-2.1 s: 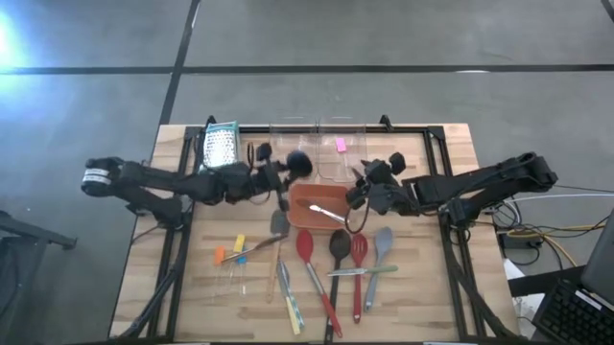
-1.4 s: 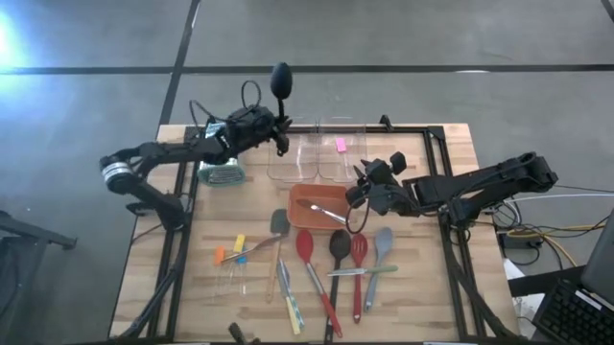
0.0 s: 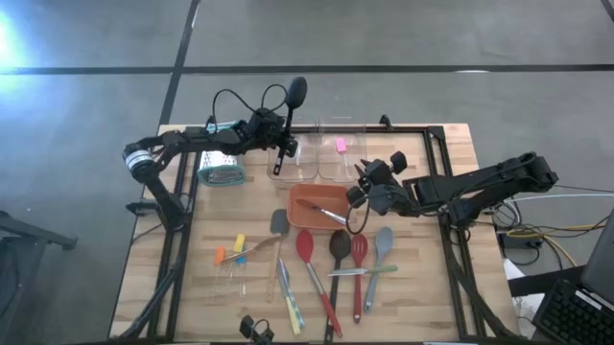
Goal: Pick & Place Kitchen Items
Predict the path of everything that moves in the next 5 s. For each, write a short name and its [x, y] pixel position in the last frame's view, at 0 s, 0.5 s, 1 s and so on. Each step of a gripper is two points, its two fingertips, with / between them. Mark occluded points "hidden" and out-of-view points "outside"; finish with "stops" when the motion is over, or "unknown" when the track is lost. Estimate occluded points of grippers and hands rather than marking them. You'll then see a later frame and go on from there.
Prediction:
black serving spoon: [290, 121] [291, 123] [294, 127] [299, 131] [299, 135] [298, 139] stops
robot's left gripper: [290, 136]/[293, 137] [290, 136]/[292, 138] [292, 141]/[294, 143] [295, 142]/[298, 144] [293, 141]/[300, 145] [293, 128]/[301, 135] [257, 148]/[261, 158] [248, 170]/[250, 182] [261, 167]/[263, 178] [262, 164]/[264, 176] [247, 178]/[251, 188]

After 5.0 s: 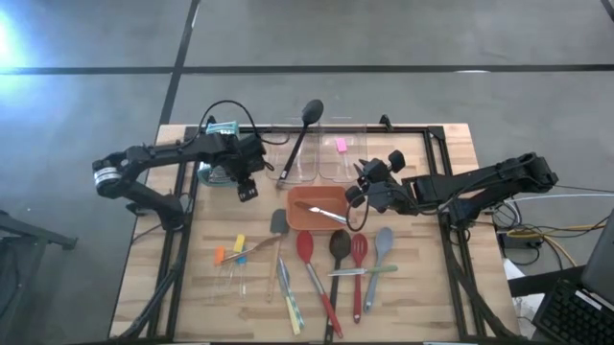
robot's left gripper: [247, 178]/[251, 188] [245, 203]/[247, 215] [267, 211]/[269, 224] [260, 219]/[262, 232] [255, 230]/[257, 243] [251, 234]/[254, 246] [251, 241]/[253, 253] [252, 242]/[254, 254] [253, 239]/[255, 251] [257, 234]/[258, 245] [260, 241]/[260, 241]

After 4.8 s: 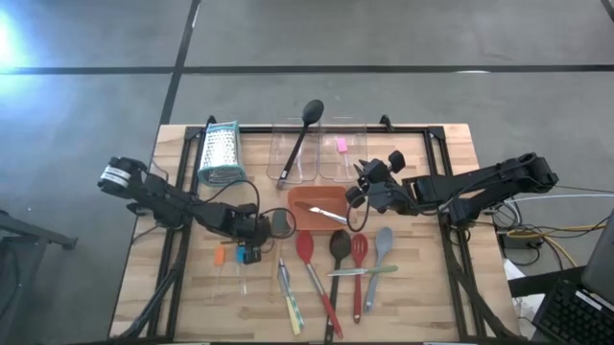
copper table knife: [255, 241] [254, 237] [276, 205] [290, 204] [304, 203] [317, 203] [325, 208] [332, 213] [337, 213] [338, 205] [338, 198]
robot's left gripper: [258, 238]/[259, 241] [260, 237]/[260, 237] [286, 202]/[286, 202] [297, 183]/[297, 183] [308, 186]/[308, 186] [312, 191]/[312, 191] [311, 193]/[311, 193] [312, 195]/[312, 197] [300, 186]/[298, 200] [279, 172]/[280, 185] [277, 173]/[279, 186]
robot's right gripper: [354, 165]/[357, 162] [354, 165]/[358, 162] [354, 165]/[357, 162] [343, 177]/[345, 173] [328, 196]/[329, 192] [314, 201]/[317, 194] [298, 204]/[300, 196] [303, 198]/[303, 198] [319, 193]/[319, 193] [335, 179]/[335, 179] [340, 193]/[340, 193]

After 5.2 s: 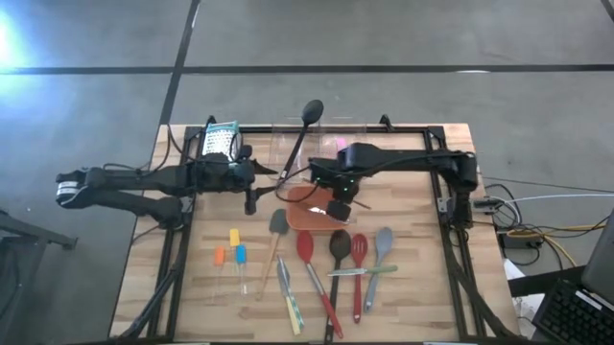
copper table knife: [339, 195] [334, 201] [330, 207] [328, 209] stops
robot's left gripper: [277, 173]/[279, 186] [277, 174]/[278, 187] [276, 175]/[278, 188] [276, 174]/[278, 187] [276, 174]/[278, 187] [277, 173]/[278, 187] [276, 174]/[278, 187] [276, 175]/[277, 188] [275, 176]/[276, 189] [277, 172]/[278, 186] [279, 192]/[278, 205]
robot's right gripper: [342, 199]/[342, 199] [338, 213]/[338, 213] [334, 214]/[334, 214] [332, 214]/[332, 213] [329, 214]/[330, 213] [328, 204]/[329, 203] [337, 206]/[338, 204] [350, 223]/[351, 220] [364, 229]/[365, 227] [341, 251]/[343, 249] [324, 250]/[325, 249]

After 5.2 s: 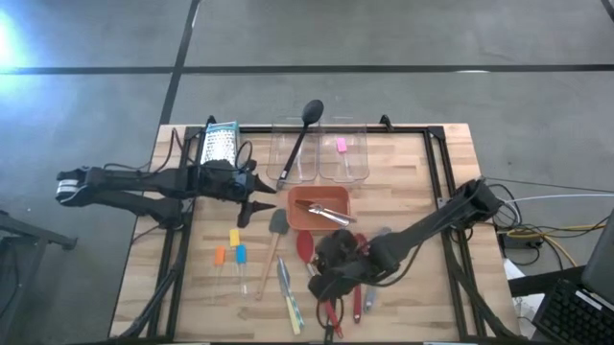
red spoon with steel shaft: [318, 280] [318, 280] [318, 280] [318, 280] [318, 280] [318, 280] [318, 280] [319, 280] [308, 272] [296, 235] [286, 206]
robot's left gripper: [276, 192]/[275, 205] [280, 206]/[276, 219] [294, 251]/[285, 262] [305, 271]/[295, 280] [314, 276]/[303, 284] [318, 271]/[310, 278] [316, 271]/[310, 276] [314, 272]/[312, 274] [303, 266]/[301, 269] [286, 219]/[285, 221] [276, 202]/[274, 203]
robot's right gripper: [312, 262]/[313, 260] [349, 231]/[350, 229] [370, 212]/[371, 211] [379, 209]/[380, 207] [377, 210]/[378, 209] [372, 212]/[374, 211] [372, 212]/[374, 211] [372, 213]/[373, 211] [371, 213]/[373, 211] [368, 214]/[370, 213] [348, 221]/[349, 219]

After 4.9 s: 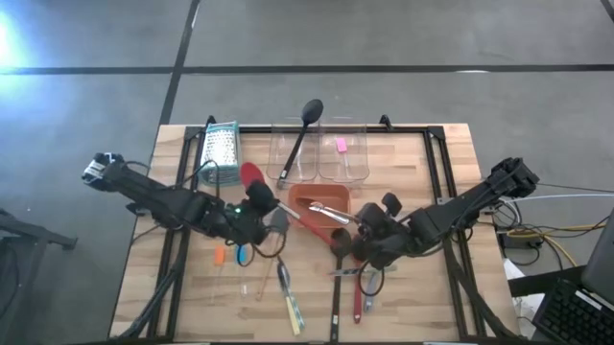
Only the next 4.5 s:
red spoon with steel shaft: [286, 206] [288, 206] [290, 206] [292, 206] [292, 205] [292, 205] [294, 205] [297, 209] [299, 214] [301, 220]
robot's left gripper: [278, 201]/[277, 203] [283, 206]/[281, 207] [284, 200]/[282, 201] [288, 200]/[286, 201] [287, 200]/[286, 201] [293, 203]/[286, 207] [292, 219]/[288, 227] [267, 202]/[269, 215] [254, 217]/[255, 233] [270, 209]/[270, 225]
robot's right gripper: [353, 219]/[354, 217] [330, 219]/[331, 217] [320, 232]/[323, 223] [309, 237]/[314, 225] [307, 231]/[308, 227] [307, 231]/[308, 227] [307, 218]/[309, 214] [308, 216]/[310, 212] [302, 226]/[303, 221] [299, 230]/[299, 225]

